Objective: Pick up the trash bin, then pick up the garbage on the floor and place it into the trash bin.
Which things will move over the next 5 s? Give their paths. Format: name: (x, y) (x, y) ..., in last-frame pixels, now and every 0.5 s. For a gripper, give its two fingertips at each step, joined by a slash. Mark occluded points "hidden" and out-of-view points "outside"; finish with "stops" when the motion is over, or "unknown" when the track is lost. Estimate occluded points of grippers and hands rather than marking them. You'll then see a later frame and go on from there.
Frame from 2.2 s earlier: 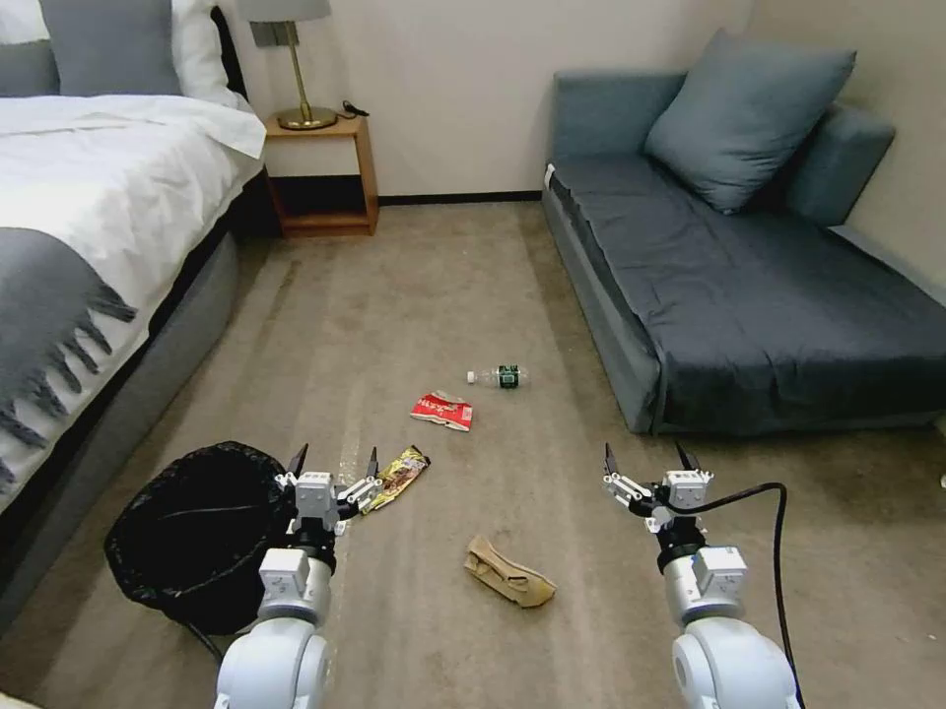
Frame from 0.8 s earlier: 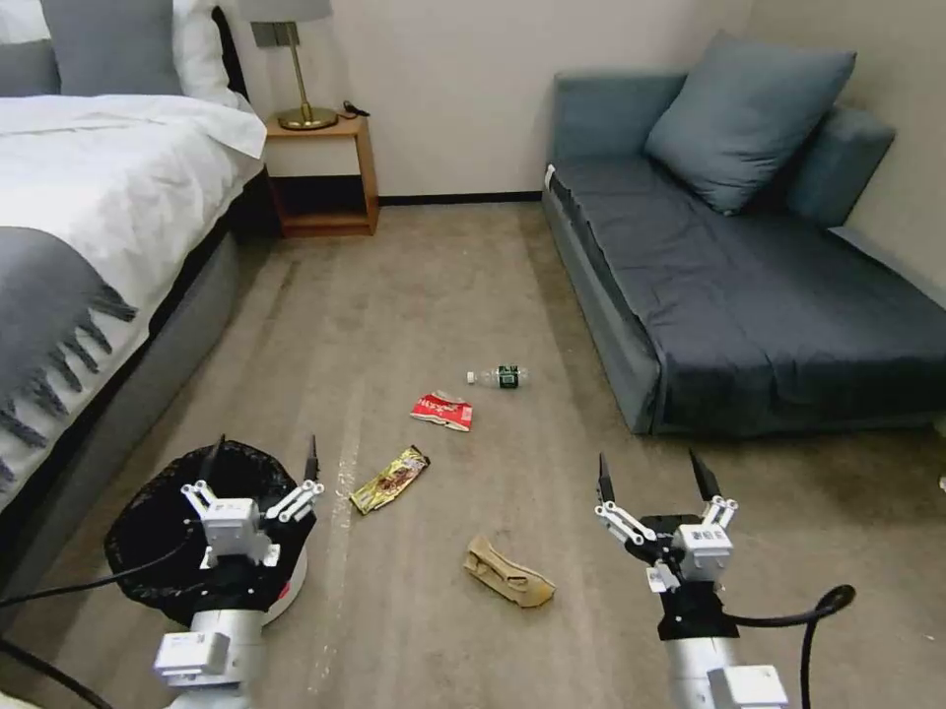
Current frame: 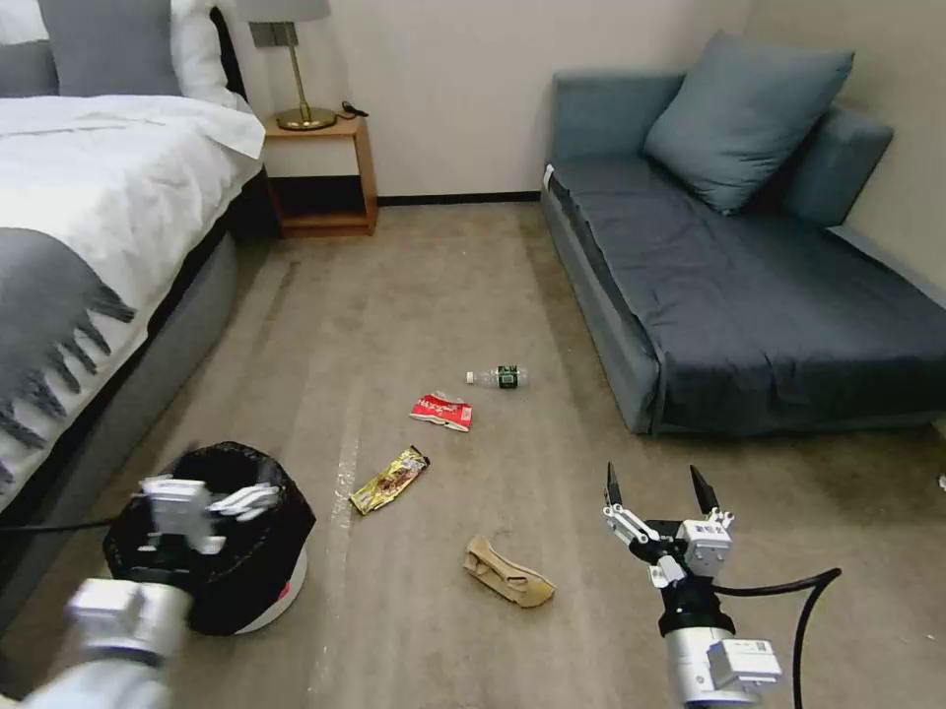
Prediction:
trash bin with black liner: (211, 538) (211, 538) (211, 538) (211, 538) (217, 539) (221, 536) (210, 533) (194, 546) (195, 559) (214, 560) (224, 565)
robot's left gripper: (179, 448)/(257, 454) (24, 463)/(110, 477) (86, 489)/(155, 496) (114, 522)/(175, 520) (141, 524)/(170, 521) (160, 515)/(164, 514) (152, 487)/(154, 487) (108, 518)/(111, 518) (120, 526)/(123, 526) (145, 524)/(148, 524) (151, 530)/(153, 530)
robot's right gripper: (694, 472)/(613, 468) (688, 475)/(610, 471) (701, 475)/(624, 468) (705, 472)/(626, 464) (706, 474)/(628, 466) (710, 472)/(631, 463) (695, 477)/(620, 470) (619, 506)/(556, 513) (512, 547)/(469, 584) (527, 552)/(499, 583) (514, 566)/(505, 576)

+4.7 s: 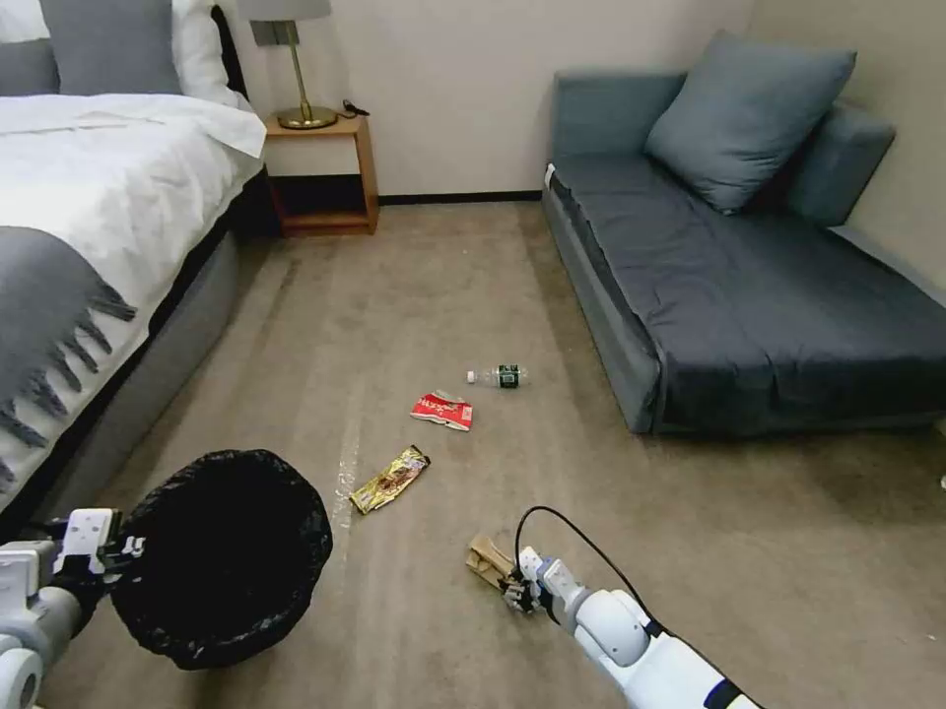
trash bin with black liner: (222, 558) (225, 570) (229, 575) (234, 576) (236, 573) (239, 570) (235, 572) (220, 582) (217, 581) (212, 579) (204, 578)
crumpled brown paper bag: (507, 573) (507, 567) (418, 476) (228, 527) (242, 564) (257, 601) (248, 604) (236, 614) (233, 612) (229, 610) (220, 609)
yellow snack wrapper: (390, 480) (390, 480) (390, 480) (390, 480) (390, 480) (390, 480) (390, 480) (390, 480) (389, 495) (385, 519) (377, 564)
red and white wrapper: (442, 411) (442, 411) (442, 411) (442, 411) (442, 411) (442, 411) (442, 411) (442, 411) (443, 423) (443, 441) (439, 474)
clear plastic bottle with green label: (498, 377) (498, 377) (498, 377) (498, 377) (498, 377) (498, 377) (498, 377) (498, 377) (500, 387) (501, 402) (503, 430)
robot's left gripper: (149, 523)/(151, 523) (152, 532)/(155, 532) (157, 537)/(159, 537) (166, 538)/(168, 538) (171, 536)/(173, 536) (169, 534)/(171, 533) (157, 537)/(159, 537) (140, 547)/(142, 547) (138, 546)/(140, 546) (129, 545)/(132, 545) (122, 544)/(125, 544)
robot's right gripper: (521, 559)/(501, 581) (511, 565)/(510, 566) (402, 481)/(402, 481) (253, 538)/(252, 538) (262, 511)/(244, 531) (315, 474)/(263, 529) (542, 442)/(479, 476) (556, 462)/(492, 495) (545, 463)/(482, 498) (540, 463)/(478, 498) (532, 466)/(471, 502)

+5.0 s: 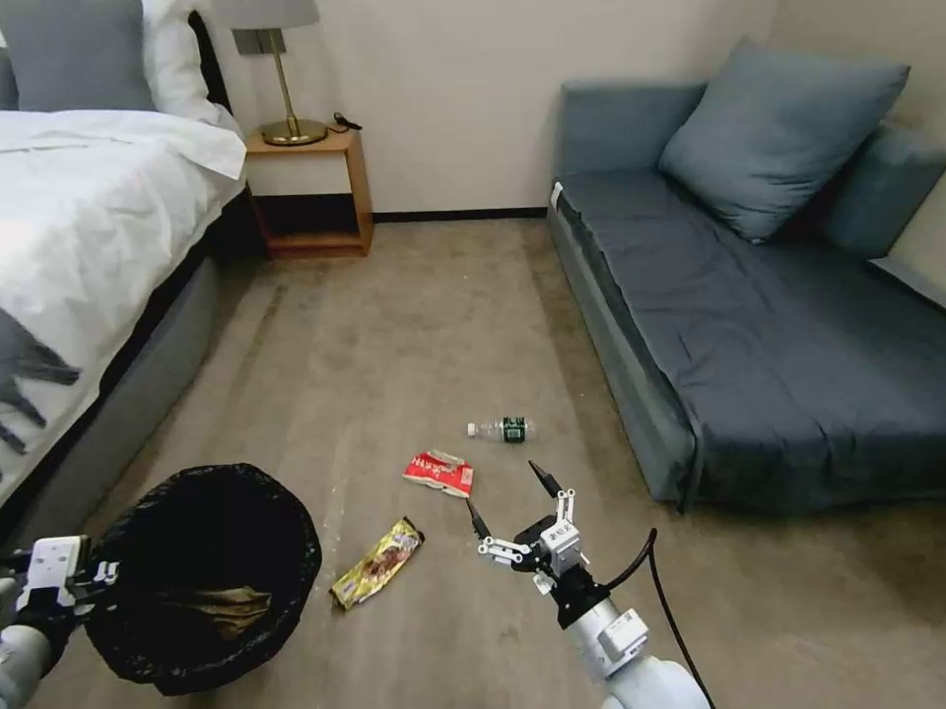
trash bin with black liner: (204, 578) (198, 576) (191, 580) (187, 575) (183, 570) (180, 567) (179, 564) (180, 564) (183, 570) stops
crumpled brown paper bag: (220, 609) (217, 607) (211, 612) (207, 606) (203, 600) (201, 596) (201, 594) (203, 594) (205, 601) (209, 602) (214, 602)
yellow snack wrapper: (377, 564) (367, 622) (364, 647) (364, 647) (364, 647) (363, 647) (362, 647) (362, 648) (386, 604) (371, 479) (292, 486)
red and white wrapper: (439, 474) (436, 514) (436, 533) stops
clear plastic bottle with green label: (503, 430) (504, 464) (506, 480) stops
robot's left gripper: (122, 544)/(125, 544) (116, 545)/(119, 544) (108, 551)/(110, 550) (102, 545)/(104, 545) (99, 535)/(102, 534) (95, 534)/(98, 534) (94, 531)/(97, 531) (95, 531)/(98, 531) (99, 537)/(101, 537) (99, 542)/(102, 541) (108, 539)/(111, 539)
robot's right gripper: (532, 466)/(471, 502) (523, 474)/(464, 514) (476, 526)/(443, 588) (439, 546)/(435, 610) (417, 576)/(423, 641) (394, 589)/(404, 652) (387, 613)/(395, 644) (392, 633)/(392, 633) (423, 597)/(423, 597) (416, 502)/(416, 503) (236, 538)/(236, 538)

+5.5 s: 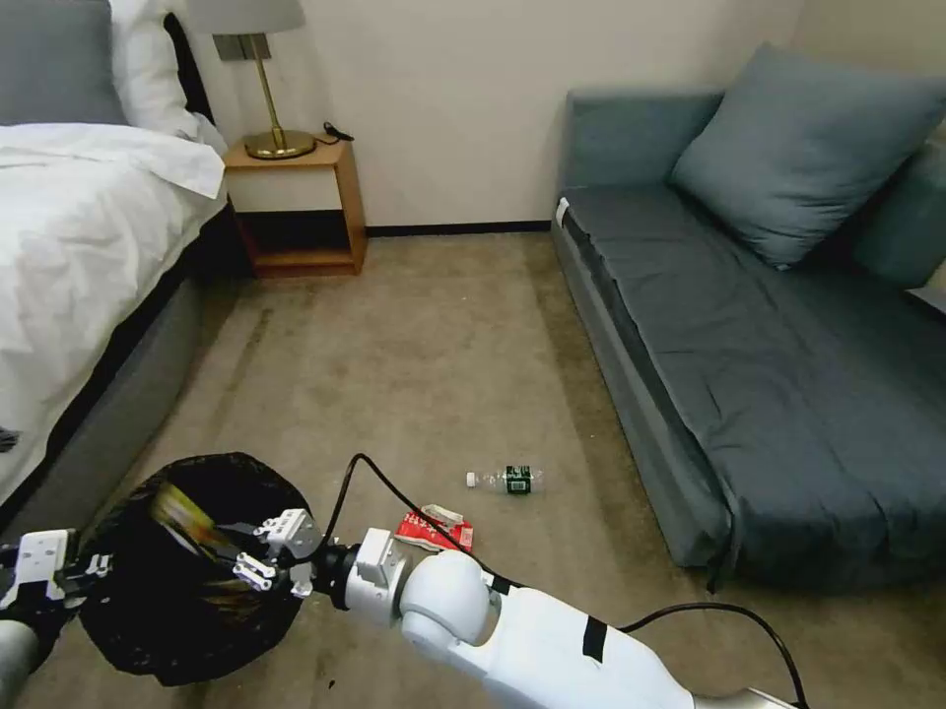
trash bin with black liner: (195, 567) (192, 564) (168, 573) (172, 572) (173, 572) (172, 572) (176, 571) (176, 573) (178, 571) (181, 565) (195, 562)
crumpled brown paper bag: (219, 601) (214, 601) (192, 610) (197, 610) (198, 610) (196, 609) (200, 607) (201, 607) (201, 604) (197, 598) (205, 593)
yellow snack wrapper: (197, 527) (211, 557) (185, 569) (189, 567) (190, 566) (188, 565) (192, 562) (193, 563) (194, 564) (193, 561) (202, 557)
red and white wrapper: (436, 533) (436, 533) (436, 533) (436, 533) (436, 533) (438, 532) (425, 485) (295, 472) (183, 520) (220, 579) (240, 587)
robot's left gripper: (118, 537)/(120, 537) (109, 536)/(111, 536) (81, 548)/(84, 548) (86, 550)/(88, 549) (87, 547)/(90, 547) (86, 543)/(88, 543) (84, 542)/(87, 542) (89, 543)/(92, 542) (94, 541)/(96, 540) (96, 537)/(99, 537) (112, 534)/(114, 534)
robot's right gripper: (222, 529)/(210, 546) (297, 482)/(257, 536) (454, 467)/(414, 510) (464, 494)/(430, 530) (462, 505)/(440, 527) (453, 520)/(449, 525) (459, 492)/(459, 492) (317, 462)/(317, 462) (206, 526)/(206, 526) (248, 502)/(214, 535) (485, 435)/(427, 472)

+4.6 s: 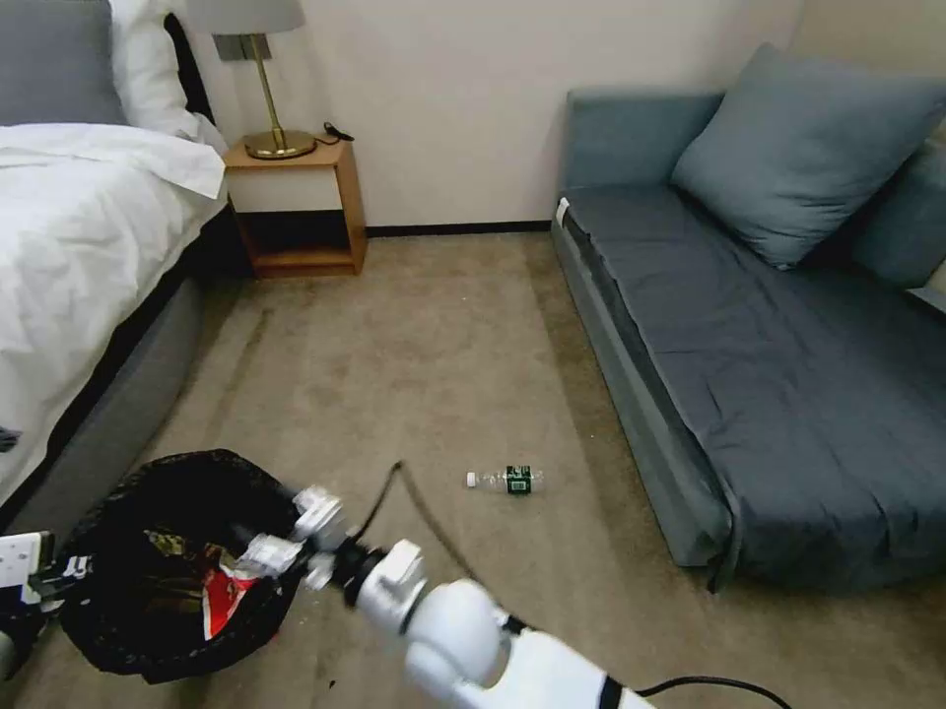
trash bin with black liner: (182, 564) (198, 561) (203, 564) (204, 561) (203, 561) (201, 560) (204, 560) (209, 559) (210, 560) (213, 567) (218, 567)
crumpled brown paper bag: (197, 597) (207, 592) (211, 594) (211, 592) (210, 591) (210, 589) (211, 588) (215, 586) (216, 586) (220, 594) (226, 595)
yellow snack wrapper: (192, 560) (204, 557) (208, 557) (208, 555) (207, 554) (207, 554) (208, 552) (213, 551) (214, 551) (218, 559) (226, 560)
red and white wrapper: (232, 591) (242, 586) (246, 589) (247, 586) (245, 585) (245, 585) (248, 583) (253, 583) (254, 583) (257, 591) (265, 594)
clear plastic bottle with green label: (506, 480) (506, 480) (506, 484) (507, 515) (508, 541) (510, 573) (510, 573) (506, 570) (489, 526) (345, 461) (200, 474)
robot's left gripper: (97, 538)/(100, 537) (114, 535)/(116, 534) (118, 535)/(121, 534) (119, 533)/(122, 533) (118, 534)/(121, 534) (117, 535)/(119, 535) (119, 533)/(122, 533) (121, 530)/(123, 530) (125, 531)/(128, 531) (133, 540)/(135, 540) (143, 537)/(145, 536)
robot's right gripper: (281, 473)/(242, 508) (517, 449)/(458, 485) (533, 470)/(475, 504) (522, 473)/(466, 509) (510, 490)/(458, 526) (531, 534)/(493, 579) (536, 542)/(517, 596) (528, 559)/(519, 593) (504, 525)/(497, 537) (325, 466)/(312, 480) (231, 492)/(214, 509)

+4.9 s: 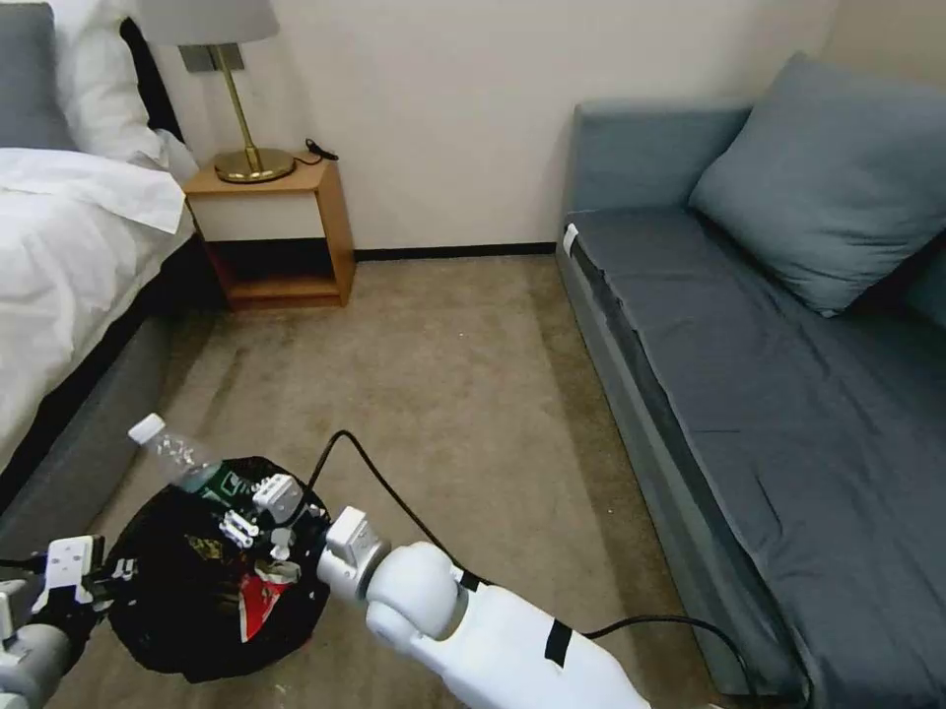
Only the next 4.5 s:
trash bin with black liner: (217, 569) (220, 561) (214, 552) (193, 556) (171, 559) (156, 560) stops
crumpled brown paper bag: (226, 595) hidden (219, 588) (205, 588) (192, 588) (183, 588) hidden hidden hidden hidden
yellow snack wrapper: (226, 561) (228, 554) (232, 555) (214, 563) (197, 571) (182, 574) (170, 569) stops
red and white wrapper: (265, 595) (266, 588) (259, 575) (238, 571) (218, 567) (204, 558) (201, 544) hidden hidden hidden
clear plastic bottle with green label: (197, 468) (213, 495) (220, 529) (191, 539) (162, 549) (144, 553) stops
robot's left gripper: (142, 540)/(144, 540) (144, 534)/(146, 533) (125, 534)/(127, 533) (108, 551)/(110, 550) (81, 580)/(83, 579) (46, 599)/(73, 575) (9, 507)/(95, 478) (193, 455)/(281, 460) (211, 458)/(297, 462) (210, 459)/(295, 462)
robot's right gripper: (224, 483)/(207, 499) (252, 490)/(208, 533) (334, 457)/(273, 510) (605, 441)/(535, 464) (664, 476)/(587, 491) (645, 481)/(570, 499) (660, 480)/(586, 492) (666, 479)/(589, 493) (653, 476)/(577, 493) (652, 476)/(577, 493)

